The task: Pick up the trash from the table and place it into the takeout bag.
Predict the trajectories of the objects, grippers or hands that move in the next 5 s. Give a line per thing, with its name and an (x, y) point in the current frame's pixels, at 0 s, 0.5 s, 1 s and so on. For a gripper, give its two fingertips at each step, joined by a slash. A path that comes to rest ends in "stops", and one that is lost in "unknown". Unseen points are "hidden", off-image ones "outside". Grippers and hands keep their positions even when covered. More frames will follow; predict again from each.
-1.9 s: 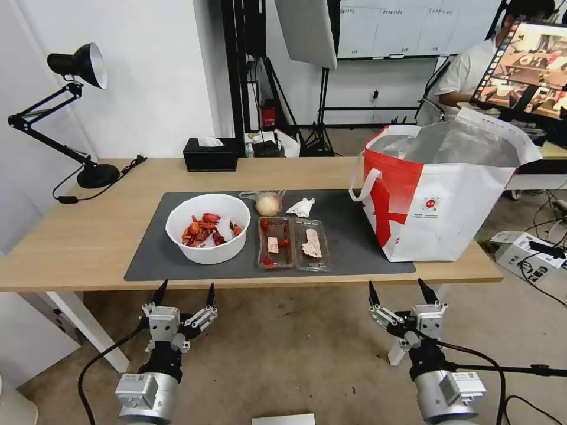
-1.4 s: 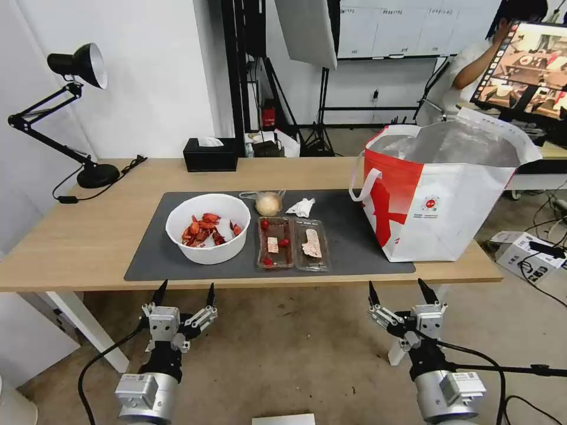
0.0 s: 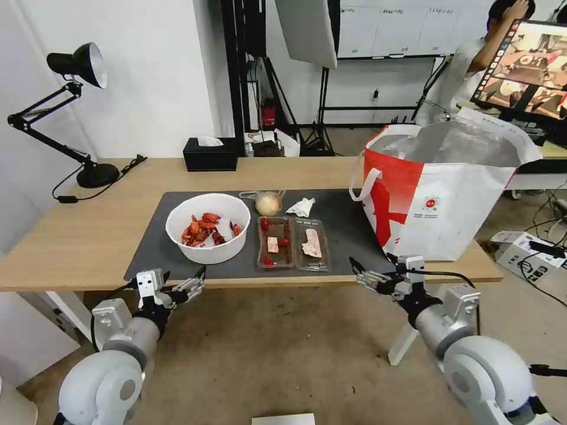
clear plastic clamshell box: (292, 243) (292, 243) (292, 243) (292, 243) (292, 243) (292, 243) (292, 243) (294, 241) (295, 237) (290, 234) (280, 236)
robot's left gripper: (168, 273)/(205, 266) (167, 271)/(205, 266) (159, 275)/(197, 270) (154, 277)/(193, 271) (153, 278)/(192, 272) (153, 280)/(192, 274) (153, 280)/(192, 274) (152, 281)/(191, 275) (154, 283)/(193, 277) (152, 282)/(191, 276) (147, 282)/(187, 276)
robot's right gripper: (385, 254)/(348, 257) (346, 266)/(326, 243) (315, 278)/(305, 247) (308, 273)/(298, 241) (308, 273)/(297, 241) (306, 274)/(295, 242) (303, 272)/(293, 240) (301, 269)/(290, 238) (309, 258)/(294, 229) (314, 244)/(297, 217) (283, 248)/(265, 220)

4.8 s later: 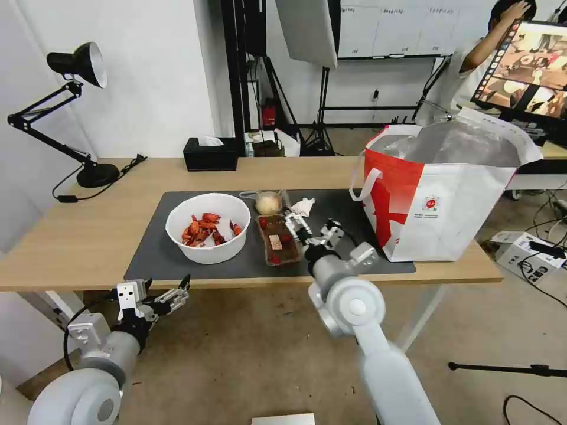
robot's left gripper: (150, 282)/(190, 276) (144, 281)/(185, 275) (143, 278)/(183, 272) (146, 273)/(186, 267) (140, 272)/(181, 266) (137, 277)/(178, 270) (156, 271)/(195, 266) (223, 263)/(245, 250) (236, 264)/(251, 244) (246, 260)/(262, 240) (254, 260)/(271, 241)
robot's right gripper: (300, 236)/(283, 210) (277, 253)/(260, 225) (290, 233)/(272, 208) (298, 182)/(269, 186) (272, 196)/(264, 202) (272, 215)/(272, 215) (272, 218)/(272, 218) (273, 219)/(273, 219) (267, 221)/(267, 221) stops

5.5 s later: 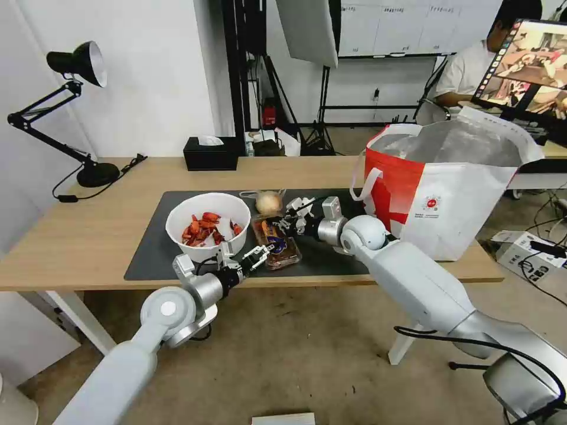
clear plastic clamshell box: (276, 241) (276, 241) (276, 241) (273, 243) (270, 224) (256, 187) (253, 138) (318, 93) (399, 105) (431, 123) hidden
robot's left gripper: (262, 261)/(280, 243) (263, 262)/(282, 245) (267, 261)/(276, 252) (271, 257)/(271, 257) (268, 241)/(268, 241) (254, 208)/(254, 208) (244, 161)/(244, 161) (314, 121)/(314, 121) (390, 128)/(390, 128) (405, 151)/(405, 151) (400, 133)/(420, 146)
robot's right gripper: (268, 220)/(268, 220) (269, 221)/(269, 221) (271, 222)/(271, 222) (274, 217)/(274, 217) (302, 199)/(302, 199) (330, 223)/(330, 223) (348, 234)/(334, 239) (388, 269)/(350, 281) (391, 283)/(350, 292) (388, 287)/(347, 295) (383, 288)/(344, 298)

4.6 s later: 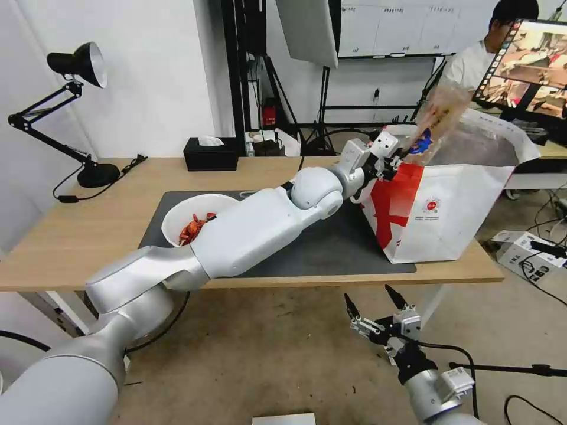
robot's left gripper: (406, 150)/(409, 152) (395, 128)/(419, 142) (352, 120)/(390, 138) (252, 181)/(285, 198) (213, 217)/(248, 230) (187, 241)/(224, 250) (167, 267)/(206, 272) (173, 272)/(211, 276) (167, 273)/(206, 278) stops
robot's right gripper: (386, 288)/(346, 296) (382, 288)/(343, 297) (390, 280)/(349, 287) (389, 267)/(348, 275) (386, 267)/(345, 275) (391, 268)/(349, 276) (395, 271)/(353, 277) (395, 275)/(354, 282) (390, 283)/(350, 290) (384, 282)/(344, 290) (342, 244)/(307, 257)

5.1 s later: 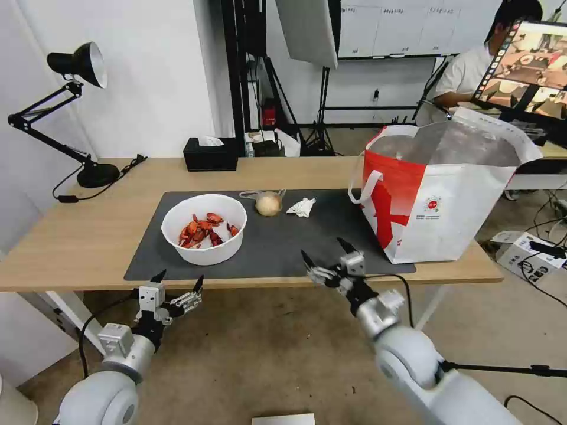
crumpled white tissue: (301, 208) (301, 208) (301, 208) hidden hidden hidden hidden (360, 109) (397, 101) (413, 108) hidden
robot's right gripper: (338, 240)/(302, 252) (324, 210)/(290, 216) (323, 198)/(293, 200) (316, 199)/(287, 200) (314, 204)/(291, 205) (305, 197)/(297, 198) (317, 162)/(317, 162) (372, 102)/(372, 102) (407, 105)/(407, 105) (427, 119)/(403, 120) (439, 124)/(394, 125)

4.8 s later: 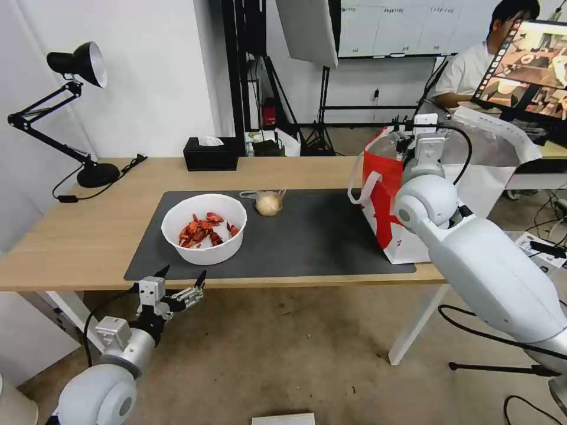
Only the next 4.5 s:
robot's left gripper: (168, 268)/(206, 272) (167, 267)/(206, 272) (165, 265)/(204, 270) (164, 265)/(203, 269) (159, 277)/(199, 280) (156, 291)/(196, 293) (157, 292)/(197, 295) (157, 290)/(197, 293) (156, 289)/(197, 291) (151, 292)/(191, 293)
robot's right gripper: (438, 122)/(399, 124) (444, 120)/(397, 121) (423, 114)/(376, 117) (390, 161)/(352, 166) (370, 221)/(336, 231) (365, 273)/(331, 284) (363, 279)/(329, 290) (358, 264)/(325, 276) (332, 194)/(299, 205) (295, 179)/(266, 185)

